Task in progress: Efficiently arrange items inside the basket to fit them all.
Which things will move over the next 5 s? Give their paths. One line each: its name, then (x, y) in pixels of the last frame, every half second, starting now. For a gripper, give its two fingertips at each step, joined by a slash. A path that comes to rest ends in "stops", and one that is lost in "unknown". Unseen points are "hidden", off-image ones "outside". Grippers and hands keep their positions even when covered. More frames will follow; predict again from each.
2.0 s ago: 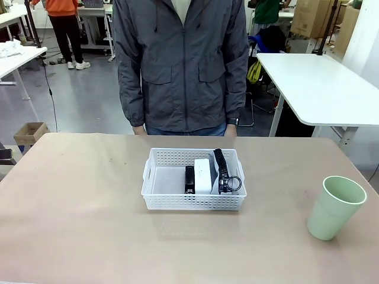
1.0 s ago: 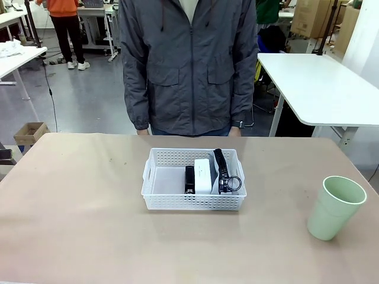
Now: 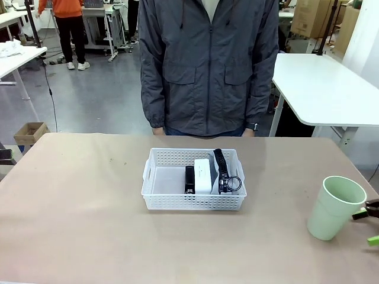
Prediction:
light green plastic cup: (335, 207) (335, 207) (335, 207) (331, 207) (326, 207) (322, 205) (320, 204) (321, 206) (345, 176) (369, 146) (364, 148)
robot's right gripper: (352, 219)/(368, 243) (336, 206)/(346, 229) (326, 211)/(338, 234) (312, 212)/(326, 236) (301, 217)/(318, 241) (298, 209)/(313, 232) (302, 196)/(318, 219) (306, 206)/(308, 209) (327, 190)/(335, 200) (357, 144)/(353, 150) (357, 147)/(343, 152)

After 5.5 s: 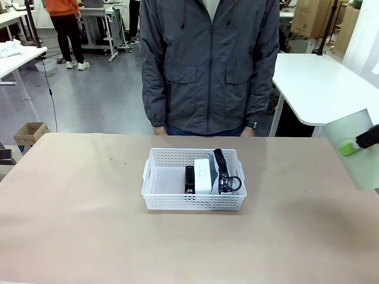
light green plastic cup: (360, 150) (280, 120) (215, 127) (185, 138) (183, 144) (178, 161) (172, 170) (170, 172) (170, 172) (170, 174) (171, 177)
robot's right gripper: (354, 147)/(340, 151) (289, 116)/(264, 113) (223, 129)/(195, 123) (192, 143)/(165, 138) (197, 142)/(171, 137) (191, 161)/(166, 158) (183, 167)/(158, 165) (185, 175)/(160, 173) (182, 172)/(158, 168) (183, 174)/(159, 171) (184, 176)/(158, 173)

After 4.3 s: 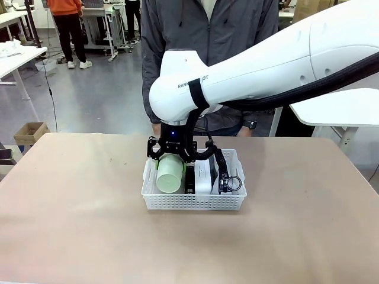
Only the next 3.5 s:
robot's right gripper: (183, 172)/(159, 169) (183, 176)/(159, 174) (184, 175)/(157, 172) (191, 154)/(162, 152) (246, 135)/(222, 120) (318, 149)/(319, 123) (332, 165)/(340, 138) (332, 161)/(341, 134)

